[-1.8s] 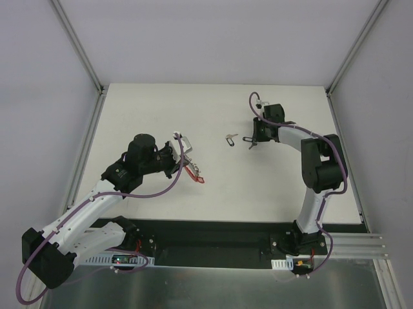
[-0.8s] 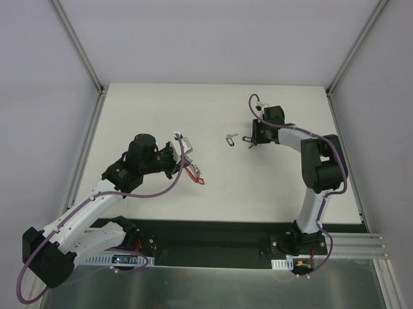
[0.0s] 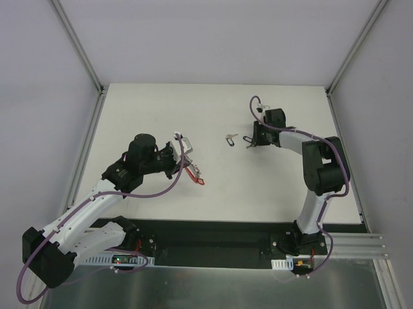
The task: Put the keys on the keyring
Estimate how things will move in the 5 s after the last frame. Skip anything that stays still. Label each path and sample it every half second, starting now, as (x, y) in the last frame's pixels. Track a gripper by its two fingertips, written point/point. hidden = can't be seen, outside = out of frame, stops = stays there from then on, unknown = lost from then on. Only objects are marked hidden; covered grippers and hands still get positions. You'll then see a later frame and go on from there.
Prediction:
red-handled metal keyring holder: (192, 170) (192, 170) (192, 170) (192, 170) (192, 170) (195, 174) (202, 180) (208, 180) (214, 180) (218, 182) (218, 182)
silver key with black tag: (249, 142) (250, 143) (250, 144) (250, 144) (250, 144) (242, 147) (232, 167) (229, 174) (225, 181) stops
robot's left gripper: (190, 162)/(190, 163) (190, 162)/(191, 163) (190, 162)/(191, 163) (190, 162)/(191, 163) (190, 162)/(191, 163) (192, 166)/(193, 166) (201, 171)/(201, 172) (209, 177)/(209, 178) (216, 178)/(216, 179) stops
robot's right gripper: (253, 141)/(256, 141) (253, 143)/(256, 142) (254, 143)/(257, 143) (255, 144)/(256, 144) (255, 144)/(255, 144) (244, 141)/(244, 141) (231, 166)/(231, 166) (226, 177)/(226, 177) (223, 181)/(223, 181) (225, 179)/(225, 179) (225, 178)/(225, 178)

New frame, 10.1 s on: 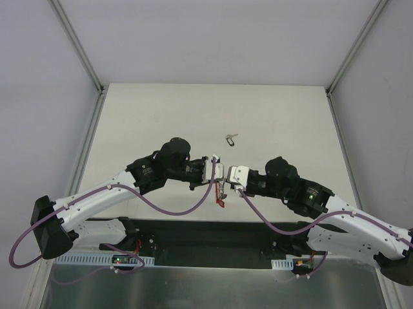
silver key with black tag: (225, 183) (224, 184) (223, 185) (223, 186) (222, 187) (220, 188) (218, 188) (217, 186) stops
robot's left gripper: (220, 181)/(220, 181) (220, 182)/(220, 182) (219, 184)/(219, 185) (219, 184)/(219, 185) (219, 184)/(219, 185) (219, 186)/(219, 186) (217, 185)/(217, 185) (216, 180)/(216, 181) (212, 175)/(213, 177) (210, 169)/(213, 178) (212, 173)/(213, 184)

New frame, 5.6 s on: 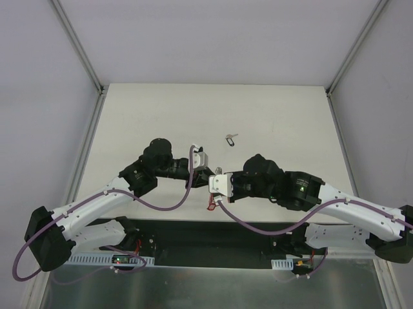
red-handled metal keyring holder: (215, 185) (216, 183) (216, 179) (217, 180) (220, 177) (221, 166) (190, 142) (194, 145) (206, 153) (210, 156) (210, 156)
silver key with black tag: (216, 184) (215, 183) (214, 181) (214, 183) (218, 181) (219, 171) (184, 143) (196, 144) (219, 153) (225, 155) (225, 155)
robot's left gripper: (219, 178)/(219, 181) (216, 174)/(216, 174) (213, 172)/(213, 172) (209, 169)/(210, 171) (190, 155)/(201, 172) (148, 153)/(172, 162) (130, 154)/(156, 157) (123, 155)/(149, 155) (123, 155)/(149, 155) (120, 155)/(146, 155) (119, 154)/(146, 153)
robot's right gripper: (220, 181)/(220, 181) (222, 178)/(222, 178) (219, 178)/(219, 178) (216, 177)/(216, 177) (219, 171)/(219, 171) (224, 156)/(224, 156) (191, 136)/(191, 136) (208, 174)/(213, 167) (223, 146)/(243, 136) (289, 131)/(316, 133) (306, 138)/(335, 143)

